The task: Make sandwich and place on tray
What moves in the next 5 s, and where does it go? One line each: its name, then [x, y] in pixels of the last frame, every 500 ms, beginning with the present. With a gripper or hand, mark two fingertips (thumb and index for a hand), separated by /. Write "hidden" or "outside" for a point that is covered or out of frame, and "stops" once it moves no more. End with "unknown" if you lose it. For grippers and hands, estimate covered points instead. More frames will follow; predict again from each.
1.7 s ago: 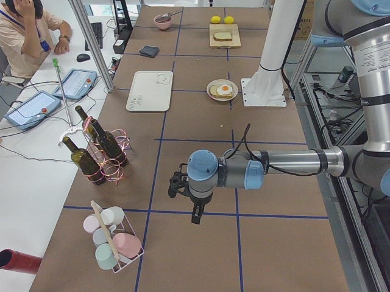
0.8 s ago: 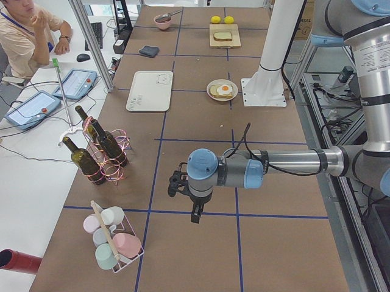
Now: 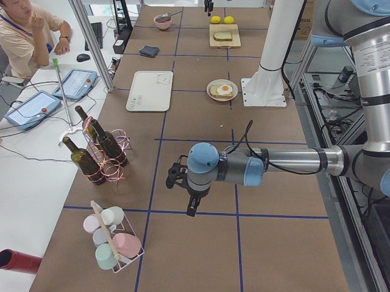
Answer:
plain bread slice: [223, 36] [223, 36] [223, 36] [223, 36] [223, 36] [223, 36] [223, 37] [224, 37] [219, 49] [214, 60] [216, 70]
hand on the left: [32, 18]/[32, 10] [27, 19]/[24, 12] [23, 20]/[16, 14] [20, 21]/[12, 14] stops
robot's right gripper: [208, 17]/[205, 12] [213, 25]/[212, 22] [218, 29]/[217, 27] [220, 33]/[219, 31] [221, 35]/[220, 33] [221, 34]/[221, 34] [222, 34]/[222, 34] [221, 33]/[221, 33] [209, 40]/[209, 40] [208, 54]/[208, 54] [221, 73]/[221, 73]

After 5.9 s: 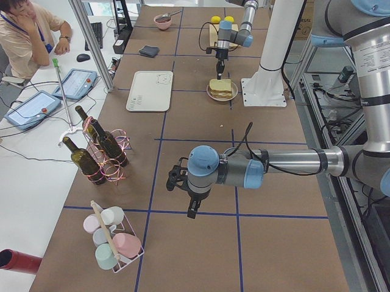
plain bread slice: [221, 85] [220, 86] [219, 86] [219, 86] [219, 86] [219, 86] [219, 86] [219, 86] [220, 86] [220, 86] [213, 83]
hand on the left: [19, 20]/[10, 15] [20, 20]/[10, 15] [22, 19]/[14, 14] [24, 17]/[17, 13] [26, 16]/[21, 12] [27, 16]/[22, 11] [27, 15]/[23, 10] stops
robot's left gripper: [193, 213]/[200, 192] [191, 211]/[198, 190] [163, 187]/[176, 169] [143, 148]/[158, 134] [174, 112]/[183, 97] [200, 98]/[202, 83] [213, 101]/[212, 90] [219, 105]/[218, 96] [222, 103]/[221, 99] stops
robot's right gripper: [218, 80]/[218, 80] [214, 76]/[212, 74] [203, 62]/[201, 57] [193, 44]/[189, 38] [193, 24]/[190, 17] [203, 10]/[201, 4] [210, 5]/outside stops

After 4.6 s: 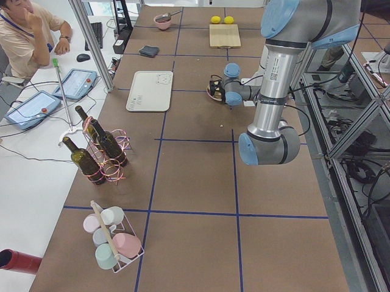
plain bread slice: [220, 86] [211, 82] [202, 79] [190, 77] [167, 80] [145, 84] stops
round white plate: [222, 90] [213, 86] [205, 83] [193, 80] [171, 84] [148, 88] stops
bread slice with fried egg: [222, 91] [213, 88] [204, 84] [193, 82] [170, 86] [148, 89] stops
robot's left gripper: [223, 103]/[222, 99] [223, 101]/[223, 101] [219, 96]/[219, 96] [197, 90]/[197, 89] [165, 90]/[165, 89] [150, 99]/[150, 98] [146, 99]/[146, 92] [146, 101]/[150, 88] [155, 125]/[164, 112] [172, 170]/[178, 152] [194, 198]/[199, 177]

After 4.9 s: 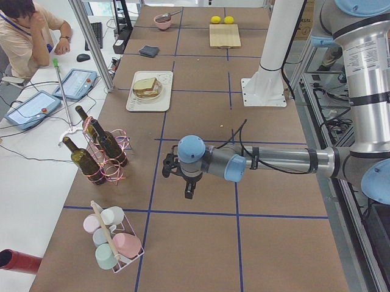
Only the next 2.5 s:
hand on the left: [32, 18]/[32, 12] [31, 14]/[30, 6] [25, 16]/[20, 11] [23, 17]/[17, 12] stops
robot's left gripper: [191, 194]/[196, 174] [200, 203]/[204, 182] [202, 217]/[206, 195] [204, 221]/[208, 198] stops

